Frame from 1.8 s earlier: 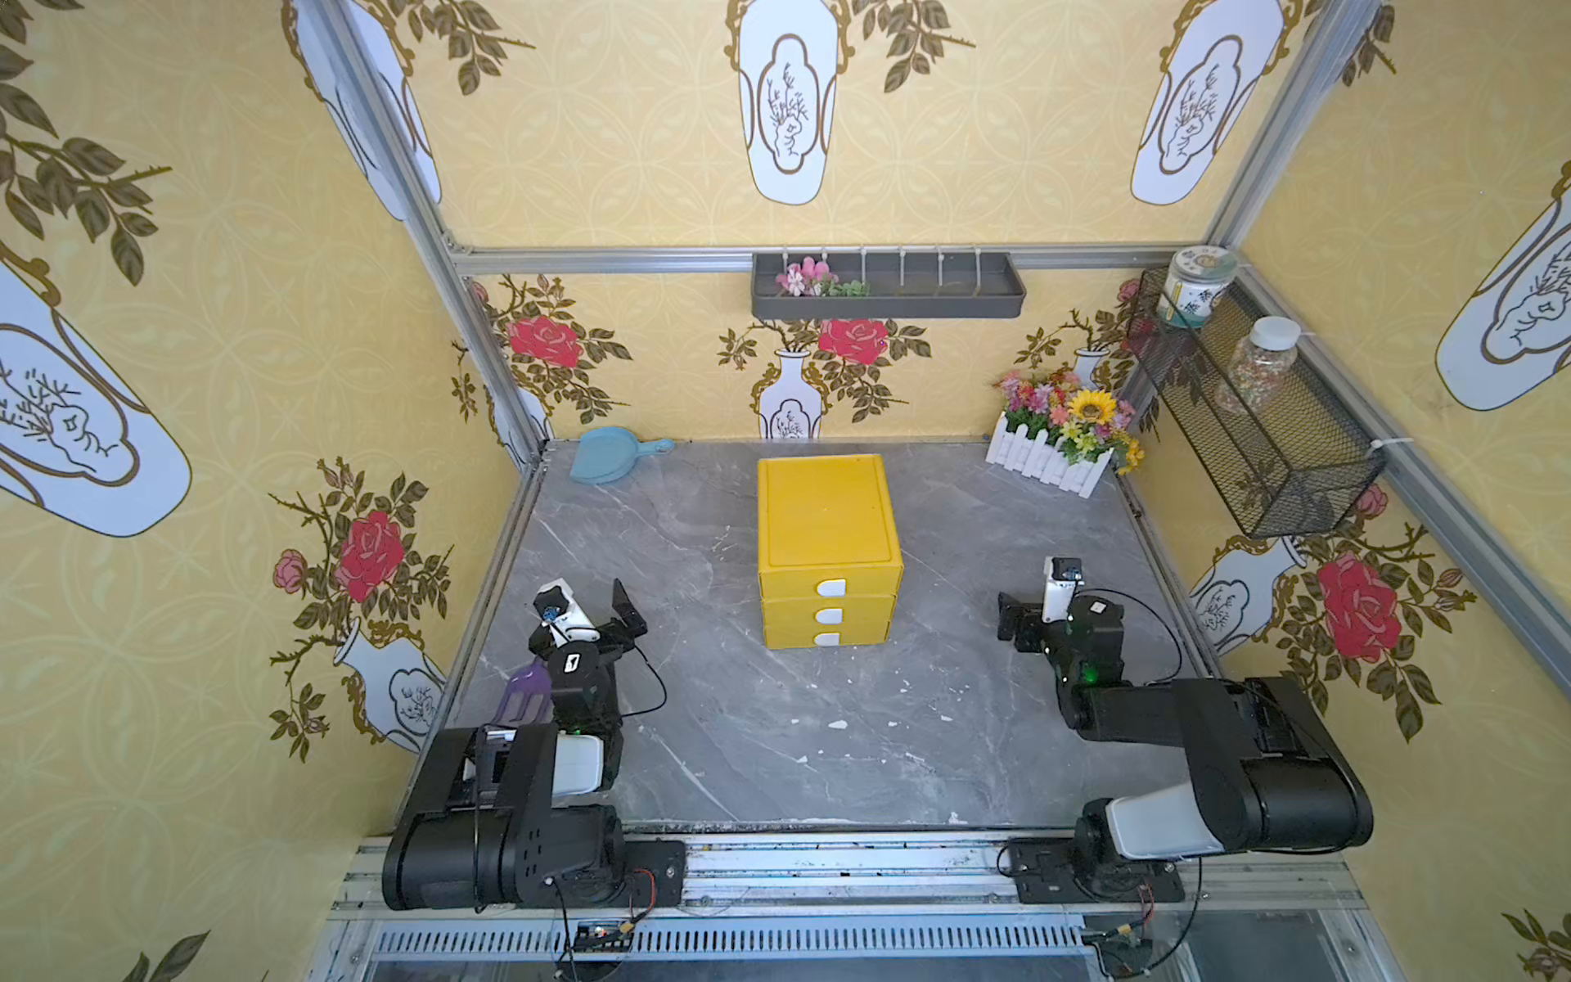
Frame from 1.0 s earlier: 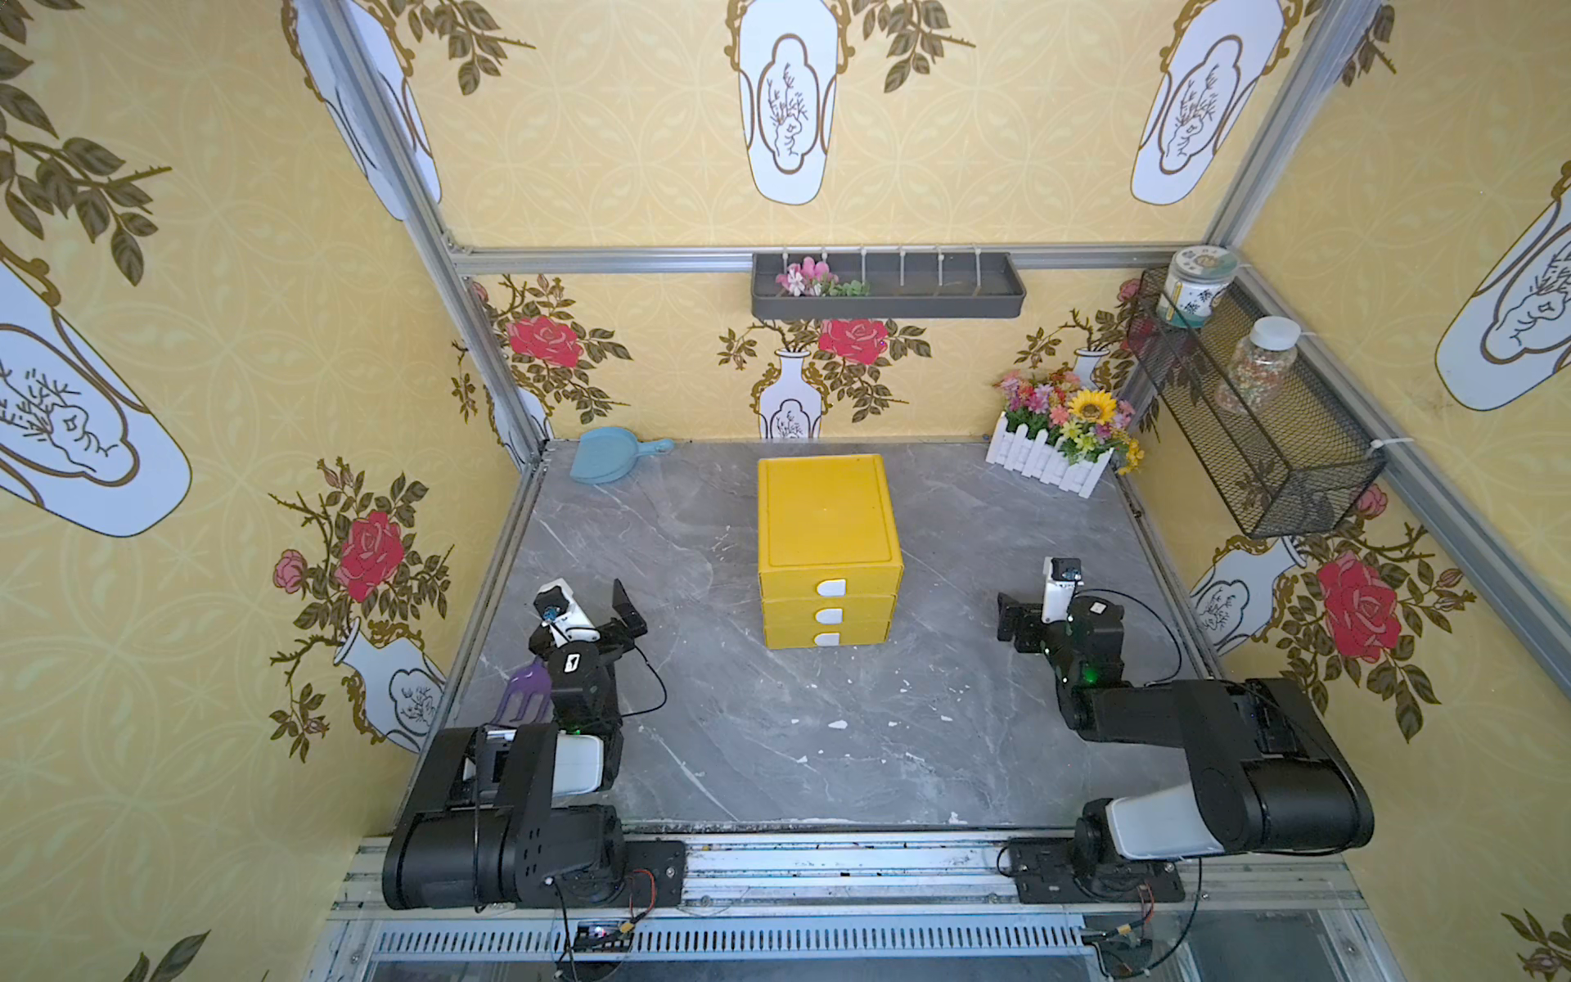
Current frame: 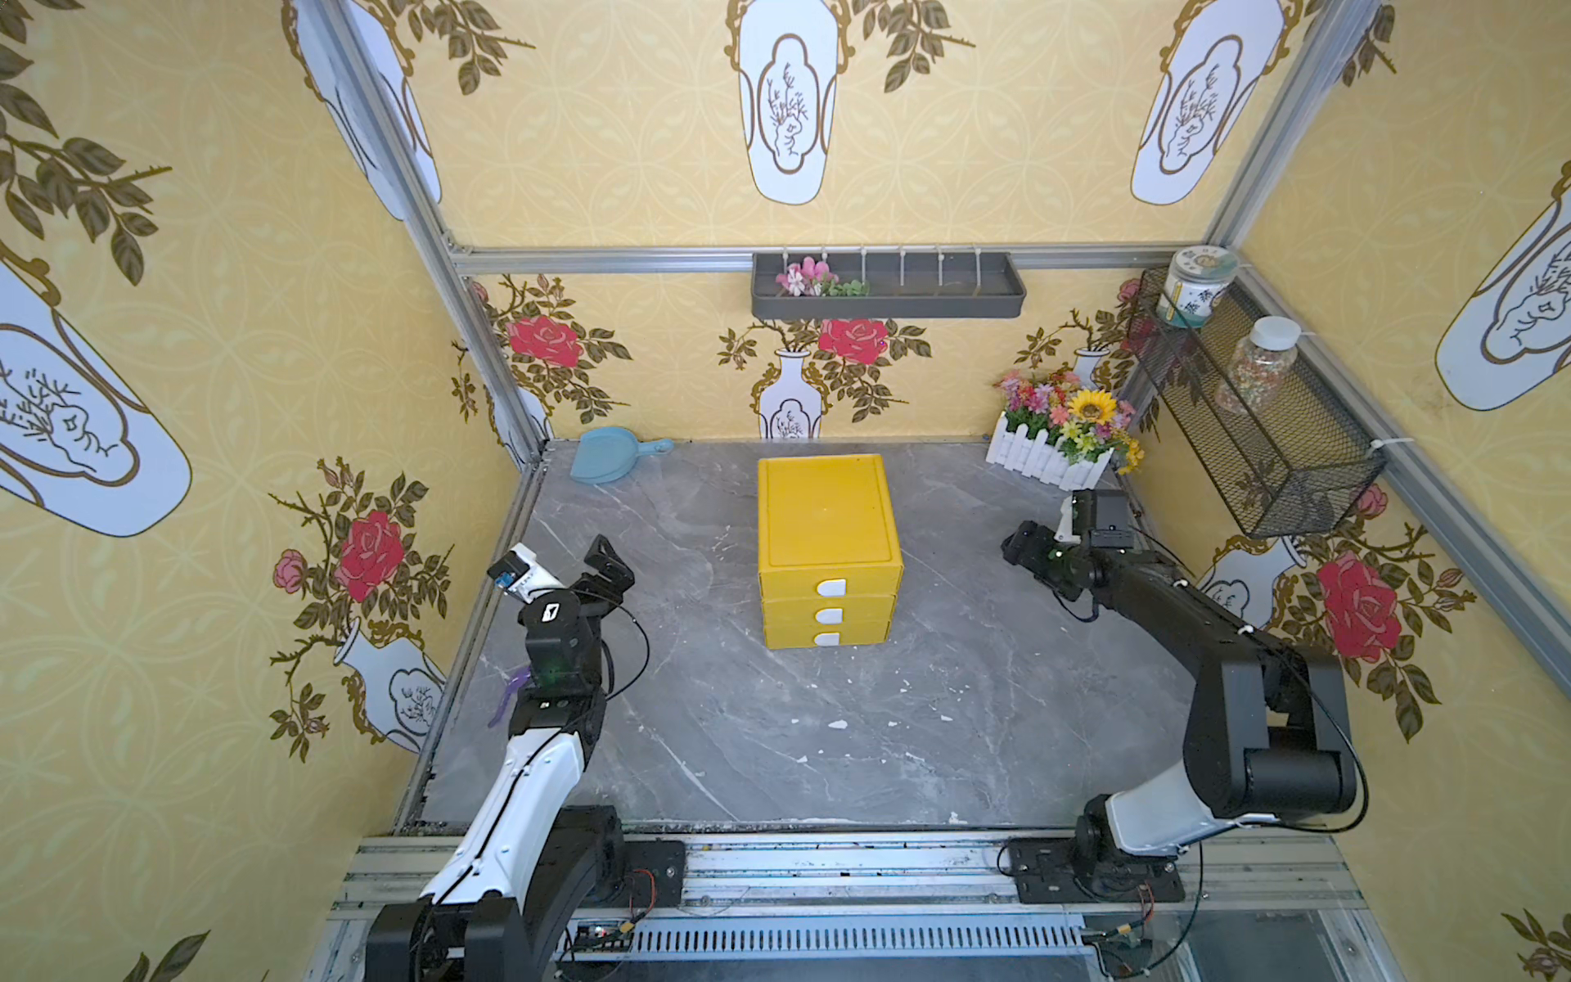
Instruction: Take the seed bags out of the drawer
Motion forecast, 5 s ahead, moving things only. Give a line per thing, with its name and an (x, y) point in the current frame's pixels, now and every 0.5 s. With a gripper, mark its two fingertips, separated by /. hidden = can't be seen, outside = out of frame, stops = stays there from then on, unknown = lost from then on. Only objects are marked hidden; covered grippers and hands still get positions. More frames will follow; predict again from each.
robot's left gripper: (553, 574)/(600, 536) (698, 554)/(699, 552) (751, 558)/(752, 556) (760, 578)/(761, 577) (766, 593)/(767, 592) (680, 569)/(681, 567) (639, 529)/(641, 523) (638, 506)/(640, 500) (676, 495)/(679, 489) (716, 517)/(719, 512) (730, 549)/(733, 544)
robot's right gripper: (1003, 545)/(1040, 569) (912, 529)/(931, 546) (871, 529)/(887, 543) (841, 519)/(858, 532) (841, 512)/(859, 527) (902, 514)/(922, 528) (928, 558)/(951, 571) (920, 596)/(944, 608) (901, 588)/(925, 600) (891, 565)/(914, 576) (880, 557)/(903, 568)

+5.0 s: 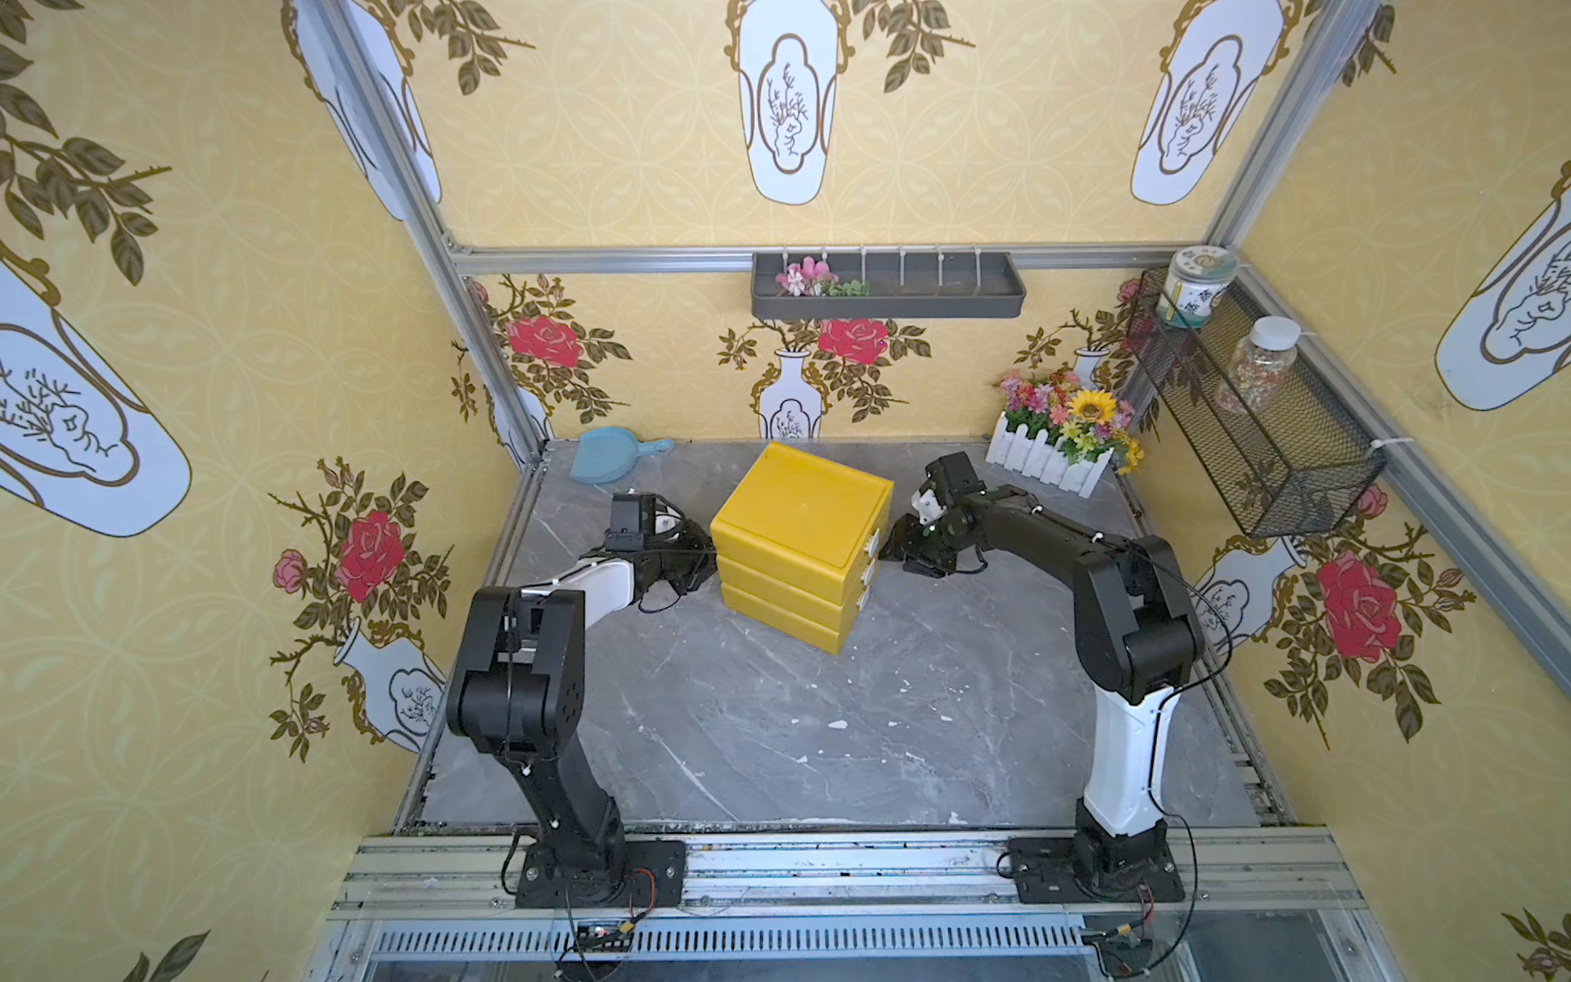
yellow drawer: (803, 523) (803, 525) (805, 525) (805, 525) (805, 525) (805, 525) (805, 525) (805, 525) (815, 525) (846, 527) (871, 528)
robot's left gripper: (730, 551)/(733, 546) (731, 574)/(734, 569) (694, 558)/(701, 545) (676, 490)/(690, 475) (711, 500)/(728, 489) (722, 504)/(740, 494) (727, 516)/(742, 508) stops
robot's right gripper: (879, 556)/(902, 567) (864, 548)/(887, 558) (885, 534)/(909, 546) (904, 506)/(937, 519) (885, 514)/(919, 525) (876, 509)/(908, 520) (875, 515)/(904, 525) (880, 518)/(898, 523) (884, 515)/(889, 517) (908, 518)/(911, 518) (937, 515)/(939, 516)

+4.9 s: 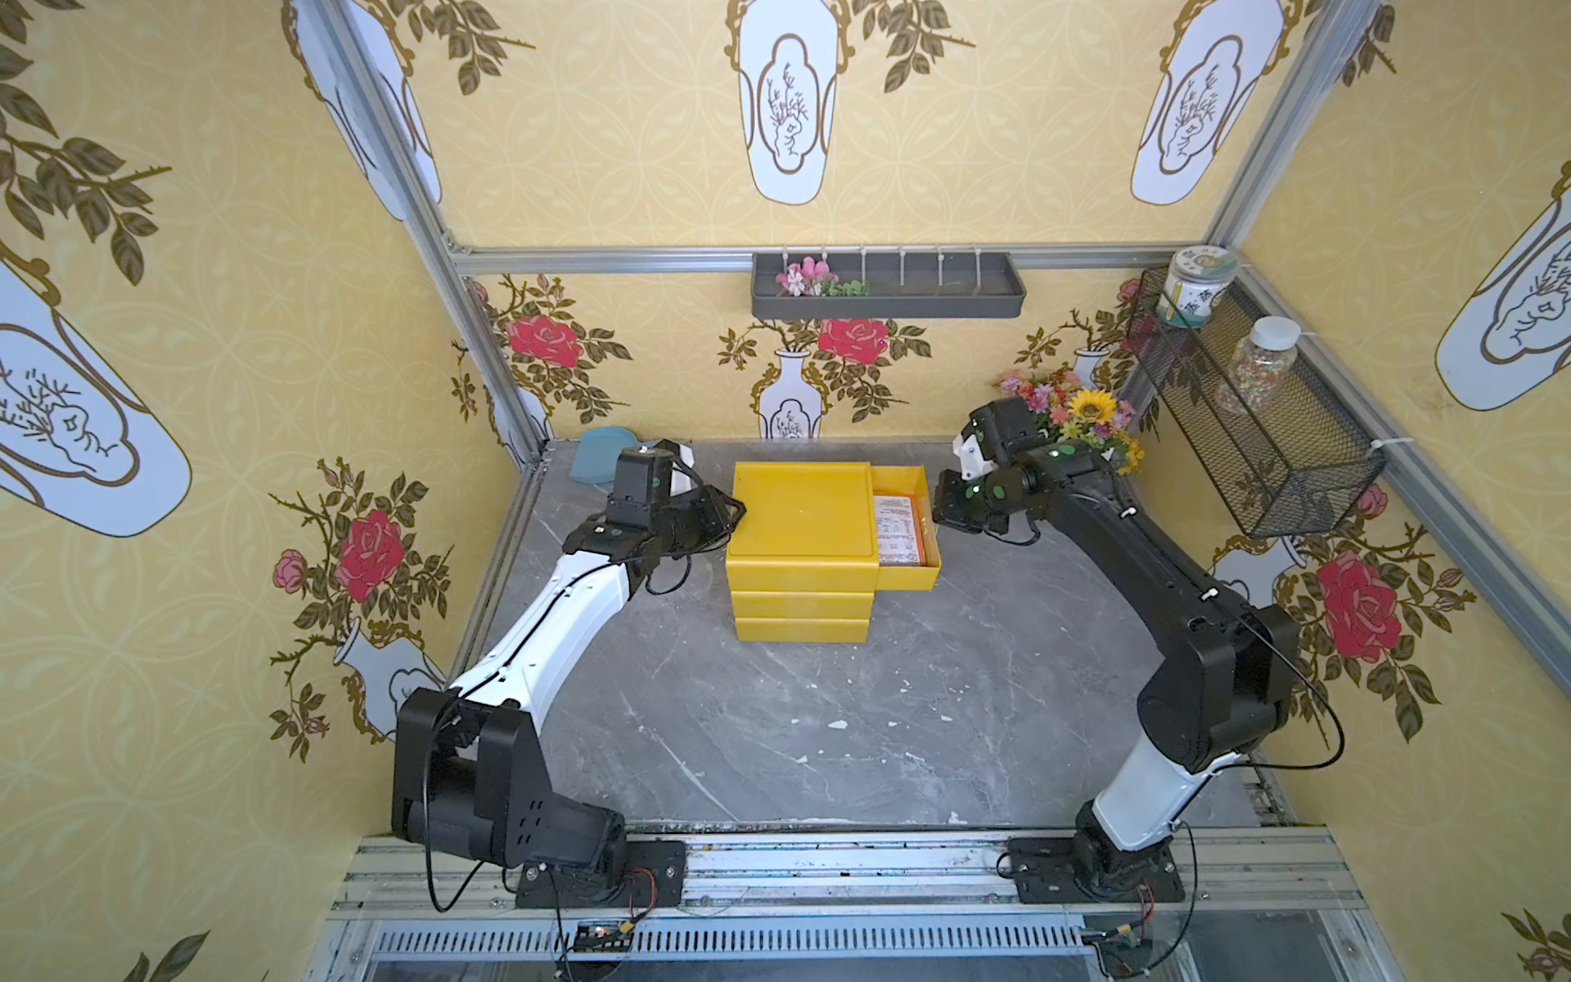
orange and white seed bag: (893, 530) (902, 529) (909, 528) (911, 528) (911, 528) (911, 528) (911, 528) (909, 525) (910, 512) (927, 491) (985, 472)
robot's right gripper: (935, 516)/(937, 517) (945, 513)/(947, 514) (951, 512)/(953, 513) (951, 488)/(972, 495) (902, 479)/(924, 484) (883, 509)/(904, 516) (872, 516)/(890, 523) (875, 519)/(877, 520) (898, 496)/(899, 496) (948, 466)/(950, 466) (1010, 441)/(1011, 441)

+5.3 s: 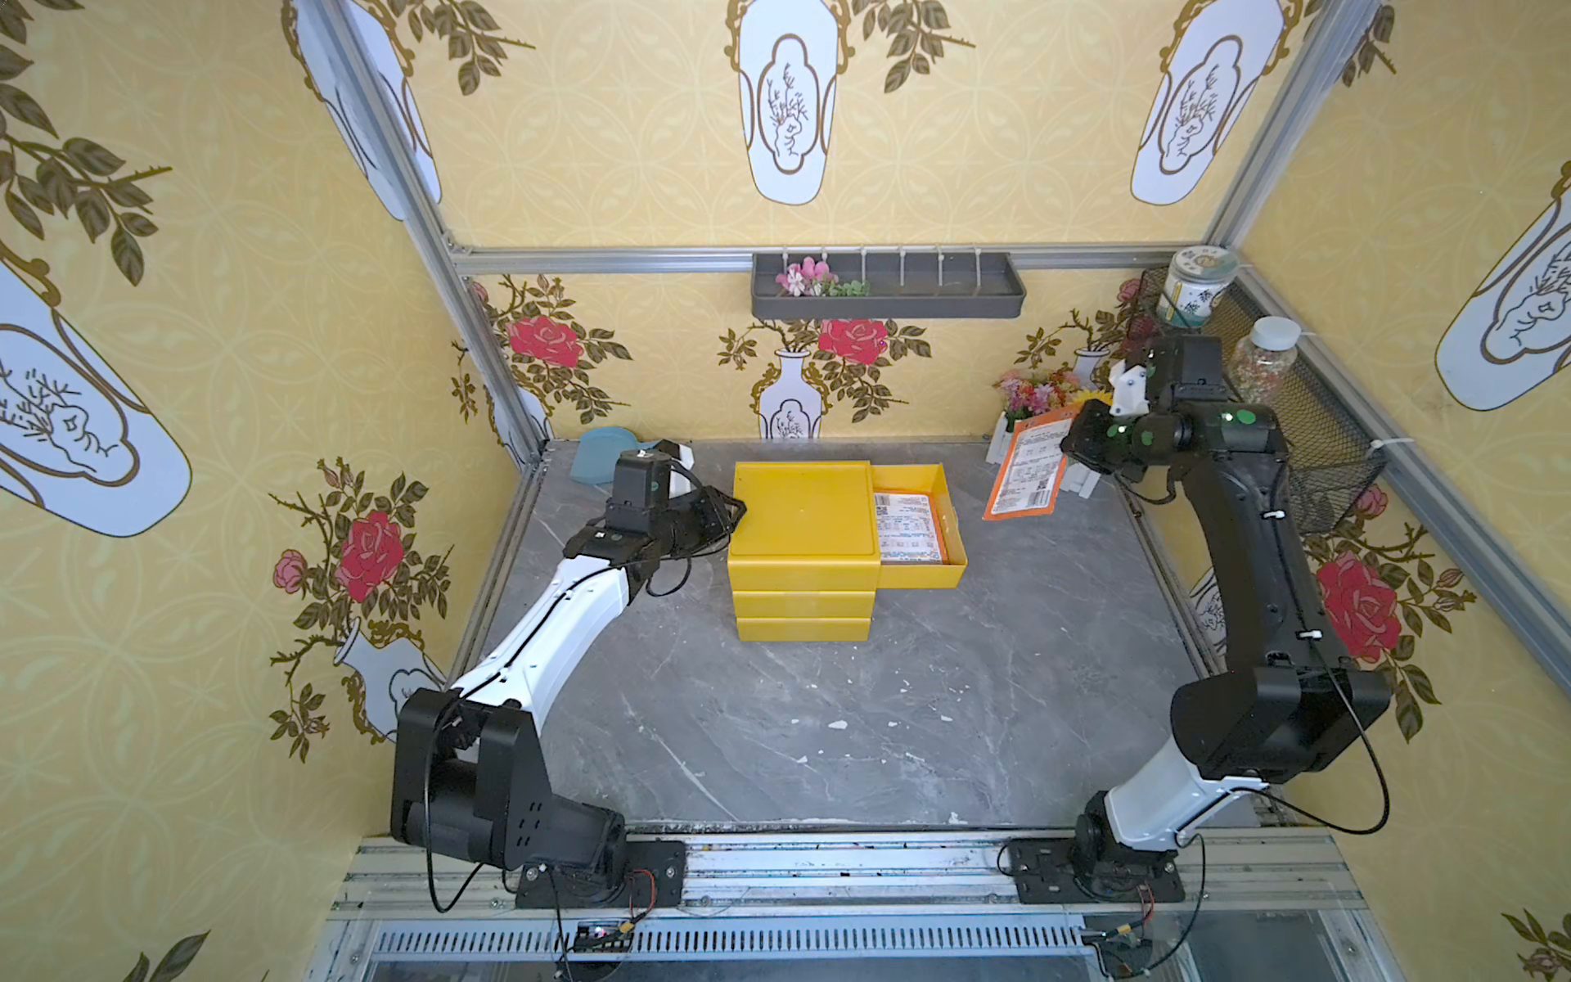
orange and white seed bag: (1031, 466) (1011, 526) (988, 546) stops
robot's right gripper: (1062, 444)/(1064, 445) (1038, 520)/(1039, 521) (1009, 524)/(1010, 525) (1006, 528)/(1011, 530) (1001, 493)/(1026, 499) (976, 447)/(997, 450) (914, 489)/(926, 488) (896, 520)/(907, 519) (874, 525)/(884, 525) (873, 506)/(891, 508) (879, 528)/(897, 528)

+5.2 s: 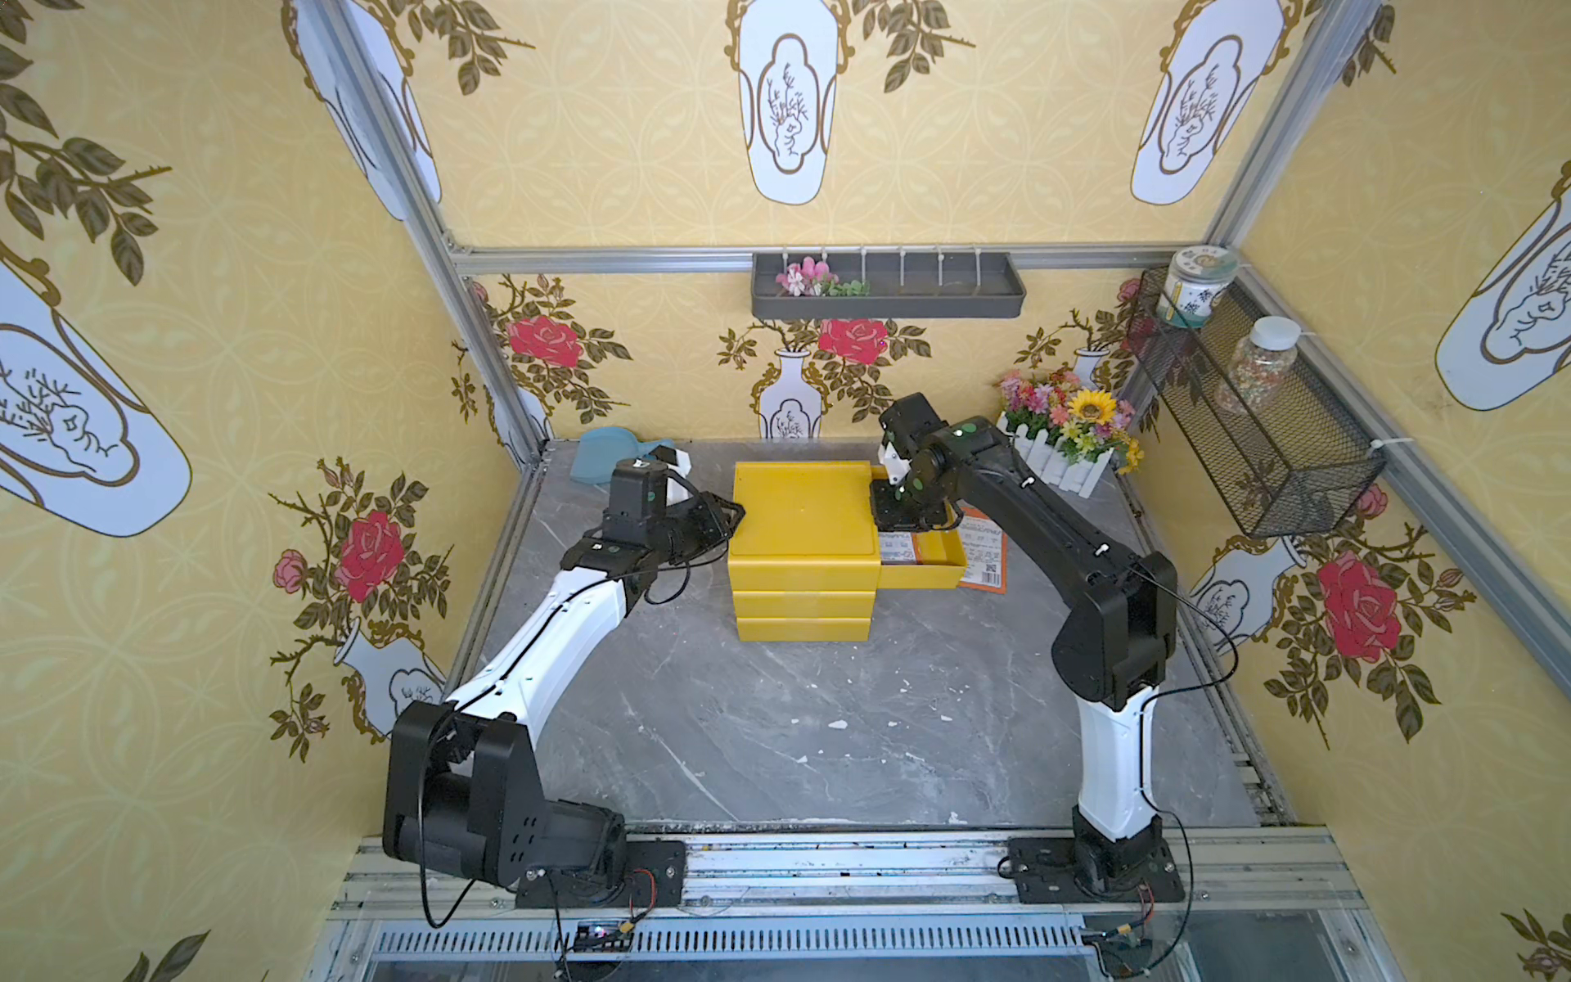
orange and white seed bag: (889, 528) (884, 528) (884, 528) (882, 528) (876, 527) (869, 526) (867, 524) (880, 519) (903, 513) (943, 501) (978, 506)
robot's right gripper: (873, 528)/(891, 528) (876, 511)/(896, 515) (880, 516)/(910, 518) (880, 515)/(915, 516) (878, 523)/(912, 525) (876, 515)/(889, 518) (881, 515)/(883, 516) (895, 500)/(897, 500) (928, 484)/(930, 485) (964, 462)/(966, 462) (1025, 436)/(1027, 437)

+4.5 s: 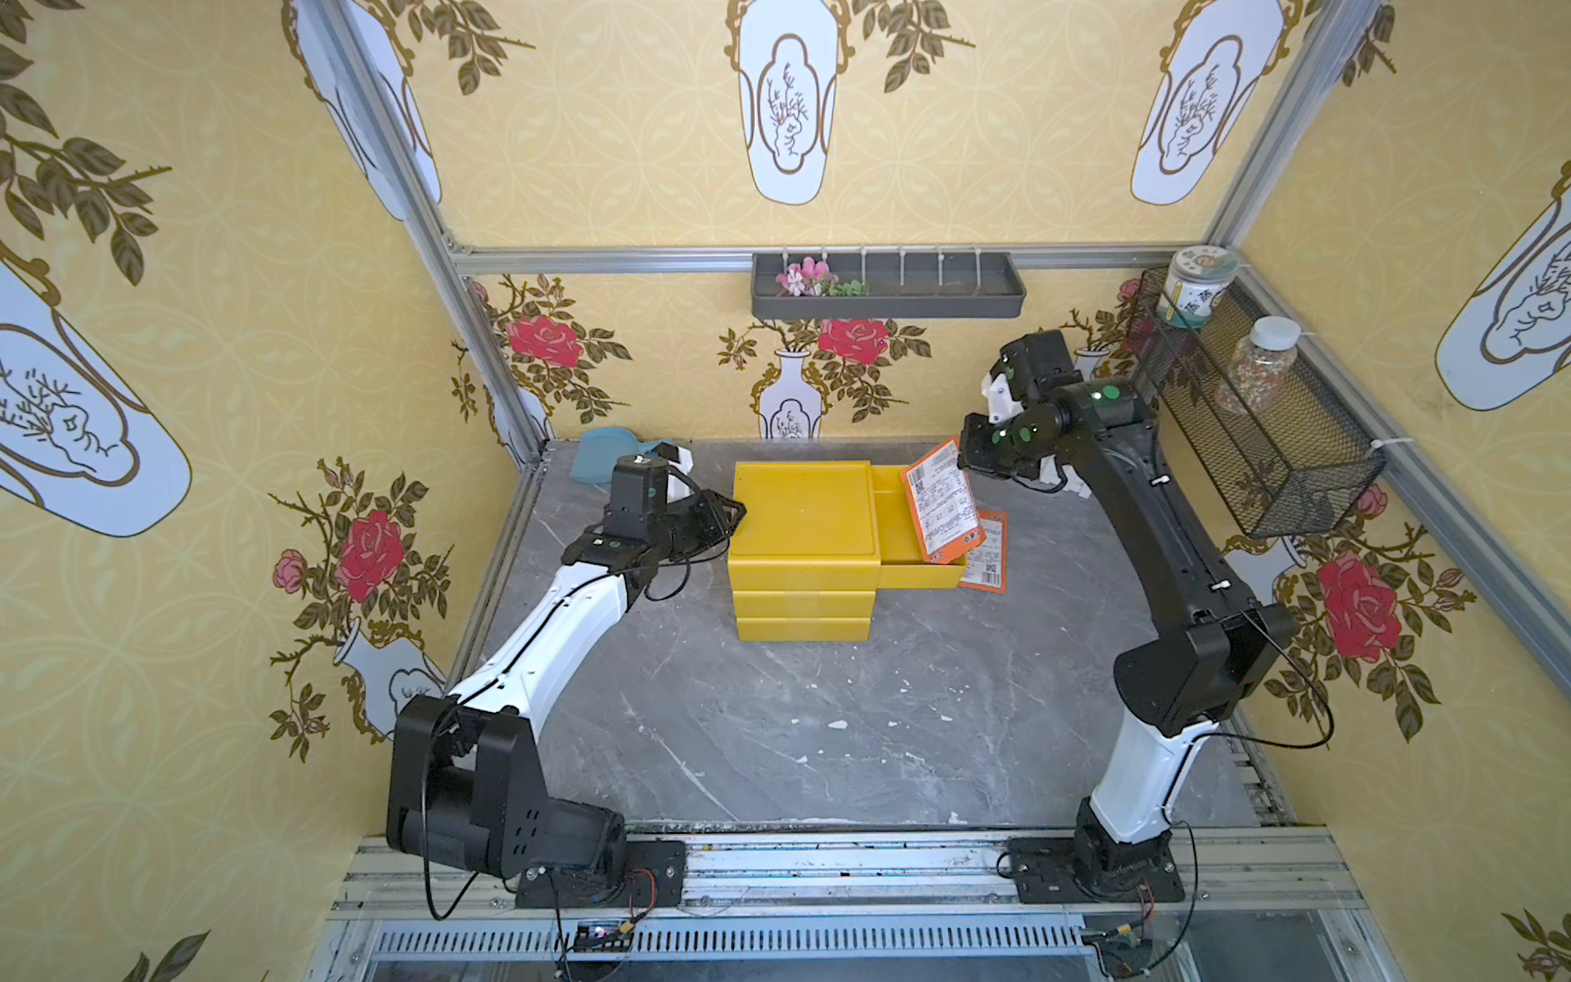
yellow drawer: (893, 525) (893, 525) (893, 525) (893, 525) (893, 525) (893, 525) (893, 525) (880, 525) (850, 524) (818, 521) (805, 520)
orange and white seed bag: (943, 501) (978, 506) (1014, 512) (999, 527) (985, 547) (992, 567) stops
robot's right gripper: (964, 462)/(966, 462) (1025, 436)/(1027, 437) (1054, 464)/(1056, 464) (1018, 498)/(1020, 499) (1015, 509)/(1017, 510) (1023, 503)/(1054, 512) (985, 496)/(1017, 506) (940, 505)/(971, 515) (901, 507)/(929, 519) (870, 504)/(893, 519) (867, 498)/(888, 513)

